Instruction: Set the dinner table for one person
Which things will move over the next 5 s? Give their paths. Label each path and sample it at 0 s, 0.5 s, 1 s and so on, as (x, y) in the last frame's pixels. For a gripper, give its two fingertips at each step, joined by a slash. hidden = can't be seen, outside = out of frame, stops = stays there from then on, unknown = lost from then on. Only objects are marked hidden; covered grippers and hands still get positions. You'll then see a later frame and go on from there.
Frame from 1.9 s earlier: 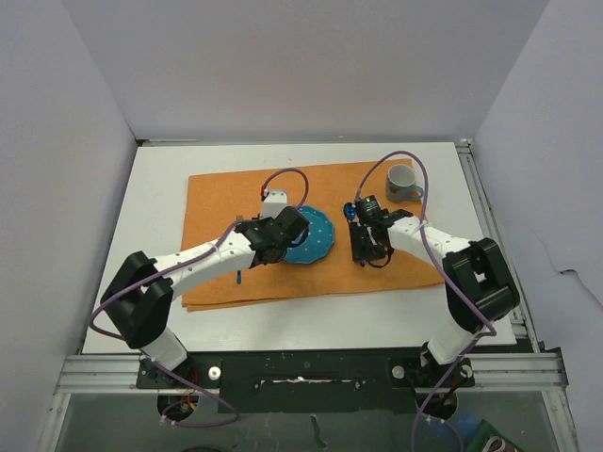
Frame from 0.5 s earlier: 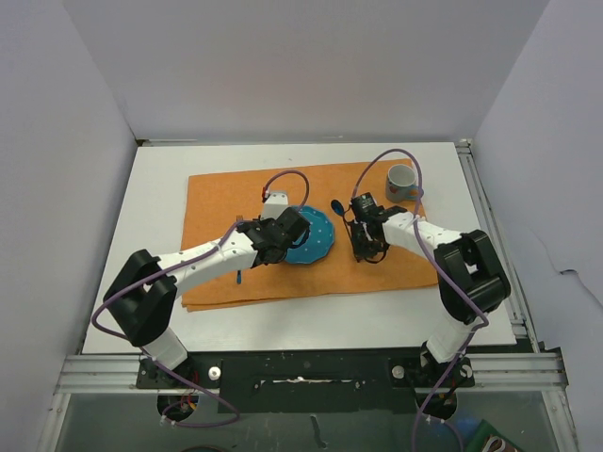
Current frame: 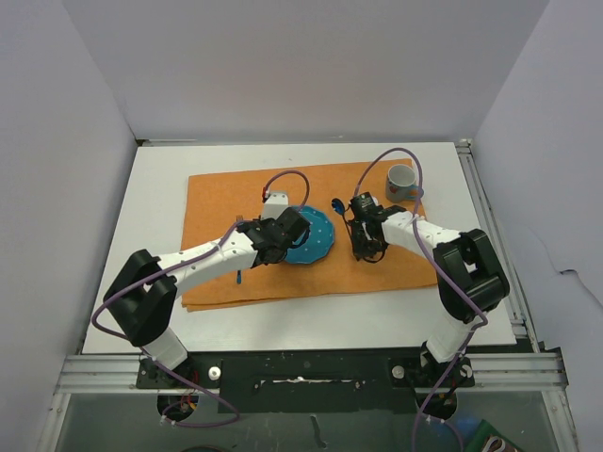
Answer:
robot's right gripper: (358, 256)/(360, 256) (361, 256)/(363, 256) (358, 245)/(376, 244) (360, 221)/(375, 220) (365, 231)/(379, 231) (371, 240)/(375, 240) (369, 241)/(376, 240) (364, 240)/(376, 239) (350, 213)/(363, 212) (341, 228)/(354, 226) (345, 231)/(352, 230)

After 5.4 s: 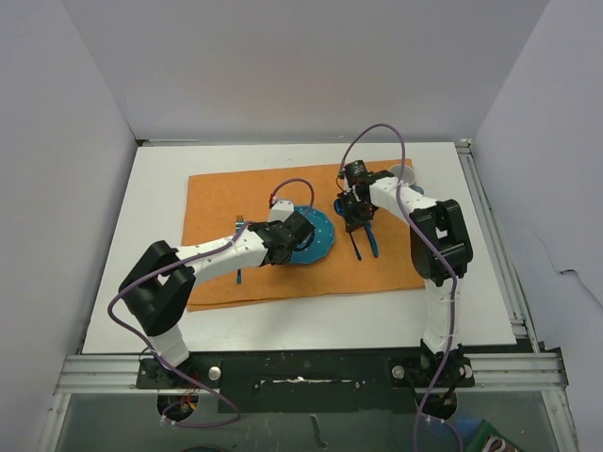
robot's left gripper: (268, 252)/(271, 253) (269, 253)/(271, 254) (270, 253)/(273, 254) (270, 254)/(273, 255) (270, 254)/(273, 255) (271, 255)/(274, 255) (273, 254)/(276, 255) (274, 255)/(276, 255) (270, 248)/(272, 249) (245, 236)/(248, 236) (222, 246)/(225, 246)
robot's right gripper: (348, 230)/(350, 230) (349, 230)/(351, 230) (353, 229)/(355, 229) (354, 229)/(357, 229) (359, 230)/(361, 230) (355, 230)/(366, 230) (353, 230)/(369, 230) (354, 231)/(370, 231) (368, 216)/(385, 216) (382, 228)/(402, 230) (396, 228)/(423, 233)

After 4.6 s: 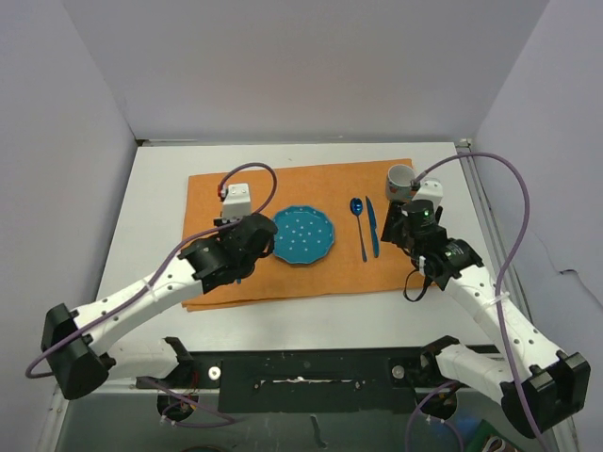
robot's left gripper: (237, 231)/(240, 230) (219, 258)/(222, 258) (213, 271)/(215, 270) (204, 259)/(206, 259) (186, 252)/(191, 251) (170, 247)/(176, 244) (181, 241)/(186, 239) (175, 239)/(188, 237) (166, 240)/(188, 233) stops
robot's right gripper: (388, 226)/(412, 229) (397, 233)/(424, 238) (399, 240)/(427, 247) (403, 247)/(430, 253) (407, 239)/(435, 242) (421, 232)/(448, 235) (429, 225)/(449, 228) (424, 231)/(457, 236) stops

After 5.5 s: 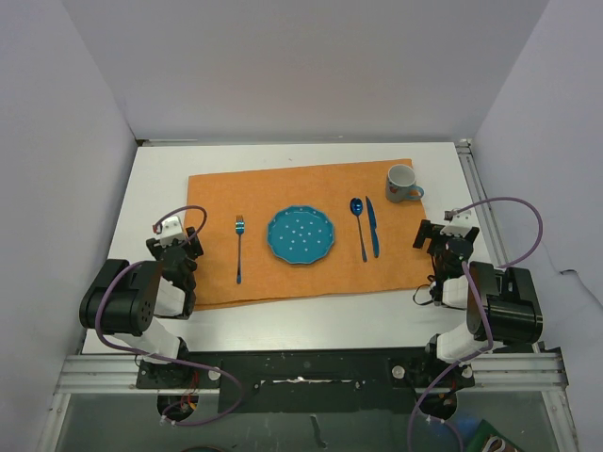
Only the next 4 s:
robot's left gripper: (164, 240)/(188, 233) (163, 241)/(186, 234) (167, 204)/(184, 197) (179, 220)/(181, 220) (193, 218)/(195, 218) (196, 208)/(198, 208) (197, 207)/(199, 206) (185, 216)/(187, 216) (187, 217)/(188, 217)
robot's right gripper: (423, 227)/(456, 232) (430, 220)/(463, 229) (422, 198)/(455, 209) (407, 233)/(420, 237) (395, 237)/(412, 244) (392, 247)/(407, 253) (390, 253)/(409, 260) (399, 222)/(429, 230) (400, 221)/(431, 229)

